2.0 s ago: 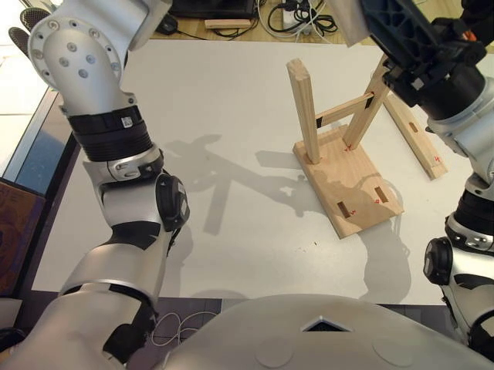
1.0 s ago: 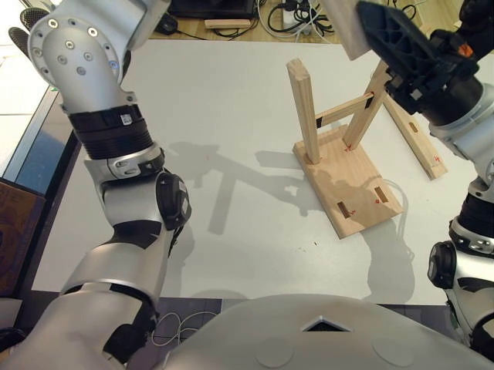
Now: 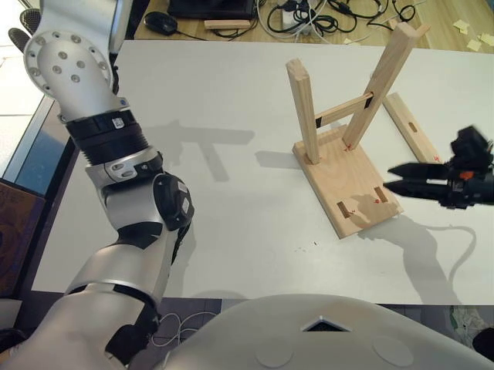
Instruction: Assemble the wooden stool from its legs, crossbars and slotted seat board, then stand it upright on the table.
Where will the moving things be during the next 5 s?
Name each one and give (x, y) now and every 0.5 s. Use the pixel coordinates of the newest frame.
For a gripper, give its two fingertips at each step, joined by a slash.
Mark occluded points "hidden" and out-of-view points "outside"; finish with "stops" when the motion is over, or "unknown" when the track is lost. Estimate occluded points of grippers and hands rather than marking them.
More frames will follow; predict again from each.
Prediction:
slotted wooden seat board: (347, 181) (345, 180) (334, 168) (310, 144) (296, 130) stops
wooden stool leg: (305, 112) (302, 111) (293, 96) (274, 63) (265, 46) stops
wooden stool leg: (377, 88) (376, 87) (367, 78) (348, 57) (337, 46) stops
wooden crossbar with black ends: (344, 110) (342, 109) (332, 97) (312, 71) (301, 56) stops
wooden leg marked 3: hidden hidden hidden hidden hidden hidden (239, 32) (267, 13) hidden hidden hidden
right gripper: (384, 185)/(388, 170) (374, 202)/(379, 194) (351, 194)/(354, 190) (306, 155)/(310, 151) (288, 125)/(291, 122) (305, 89)/(309, 88) (322, 52)/(326, 54) (347, 15)/(347, 21) (328, 0)/(329, 7) (304, 0)/(307, 2) (298, 0)/(303, 0)

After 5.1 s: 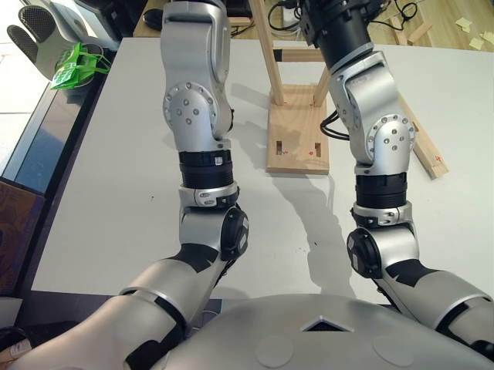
wooden leg marked 3: hidden hidden hidden hidden hidden hidden (309, 35) (303, 46) (299, 52) (304, 61) (305, 69)
wooden crossbar with black ends: hidden hidden hidden hidden hidden hidden (317, 82) (306, 110) (297, 119) (297, 134) (292, 142)
left gripper: outside outside outside outside (151, 0)/(178, 0) outside outside outside (330, 12)/(357, 50) (335, 33)/(351, 55) (331, 46)/(344, 66)
right gripper: (297, 0)/(303, 0) outside outside outside outside outside (323, 13)/(330, 12) (305, 36)/(313, 33) (296, 48)/(304, 45) (292, 68)/(300, 64) (289, 80)/(298, 75)

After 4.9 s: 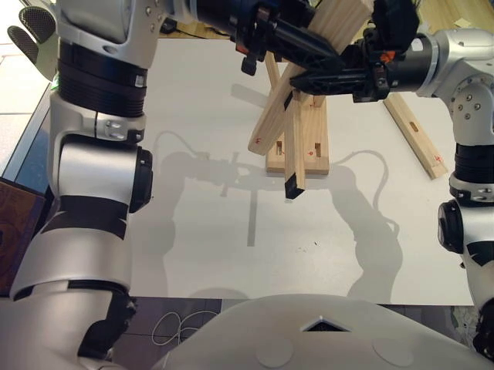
slotted wooden seat board: (297, 129) (297, 129) (297, 129) (297, 129) (297, 129) (297, 129) (291, 129) (284, 128) stops
wooden stool leg: (340, 45) (340, 45) (340, 45) (340, 45) (340, 45) (340, 45) (342, 51) (344, 56) stops
wooden leg marked 3: (306, 71) (303, 63) (268, 43) (237, 24) (234, 22) (235, 23) (239, 26) (235, 55) (234, 75) (238, 75) (240, 74)
wooden crossbar with black ends: (294, 144) (286, 131) (276, 78) (265, 24) (254, 1) (251, 1) (254, 1) (273, 53) (276, 85) (280, 86) (282, 83)
left gripper: (330, 48)/(343, 68) (333, 37)/(347, 56) outside outside outside outside outside (205, 19)/(231, 11) (211, 38)/(234, 32) (219, 36)/(242, 32) (221, 33)/(244, 29)
right gripper: (289, 82)/(298, 77) (289, 72)/(297, 68) (336, 64)/(346, 51) (378, 70)/(389, 53) (384, 125)/(387, 120) (358, 156)/(360, 154) (318, 167)/(321, 164) (329, 128)/(332, 125) (331, 113)/(334, 111) (328, 109)/(331, 107) (328, 106)/(331, 104)

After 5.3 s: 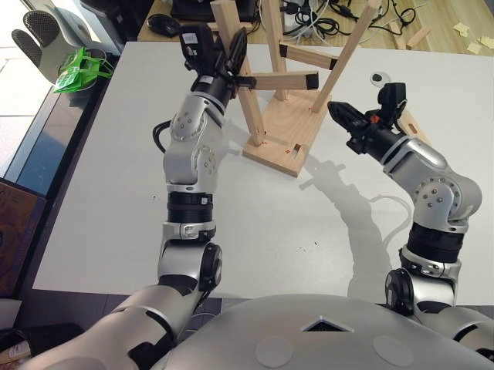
slotted wooden seat board: (286, 129) (289, 129) (289, 129) (294, 122) (295, 116) (298, 118) (302, 121) stops
wooden stool leg: (344, 55) (344, 52) (344, 52) (344, 44) (342, 38) (347, 40) (352, 41) stops
wooden crossbar with black ends: (309, 56) (310, 55) (309, 55) (309, 47) (308, 41) (312, 45) (315, 47) stops
wooden leg marked 3: (242, 74) (242, 76) (246, 79) (255, 73) (261, 70) (265, 75) (267, 78) (267, 81) (267, 86) (267, 91) (267, 92)
wooden crossbar with black ends: (283, 81) (283, 78) (288, 86) (296, 81) (302, 77) (308, 85) (311, 89) (311, 91) (311, 96) (312, 100) (312, 102)
left gripper: (222, 32)/(245, 28) (219, 34)/(240, 29) (228, 40)/(249, 36) (240, 35)/(258, 31) (247, 34)/(265, 29) (253, 40)/(271, 35) (253, 43)/(282, 40) (234, 35)/(275, 33) (206, 20)/(254, 19) (177, 6)/(234, 5) (161, 10)/(219, 8)
right gripper: (327, 105)/(330, 103) (330, 97)/(333, 96) (333, 91)/(336, 89) (358, 62)/(362, 61) (377, 47)/(381, 47) (380, 49)/(384, 49) (378, 51)/(383, 51) (377, 54)/(381, 54) (376, 57)/(380, 57) (375, 60)/(379, 60) (384, 80)/(388, 78)

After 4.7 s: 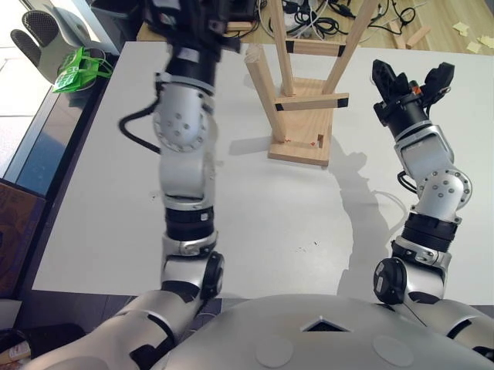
wooden leg marked 4: hidden hidden hidden (413, 136) (421, 127) (427, 124) (433, 131) (422, 141) (422, 141) (424, 141) (431, 139)
left gripper: (166, 0)/(225, 0) (157, 17)/(214, 14) (148, 34)/(203, 28) (139, 51)/(192, 42) (100, 19)/(153, 16) (77, 0)/(130, 0) outside outside outside outside outside
right gripper: (374, 62)/(379, 61) (390, 92)/(394, 90) (406, 122)/(409, 118) (421, 153)/(425, 147) (425, 156)/(429, 152) (428, 159)/(431, 154) outside (458, 98)/(469, 95) (433, 134)/(440, 129) (415, 163)/(419, 157) (425, 167)/(431, 162)

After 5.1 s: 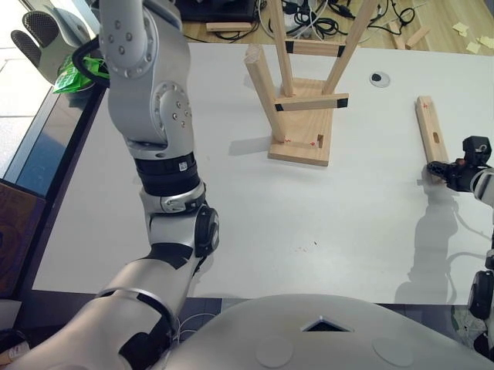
wooden leg marked 4: (432, 139) hidden hidden hidden hidden hidden hidden hidden (276, 8) (312, 8) (357, 8)

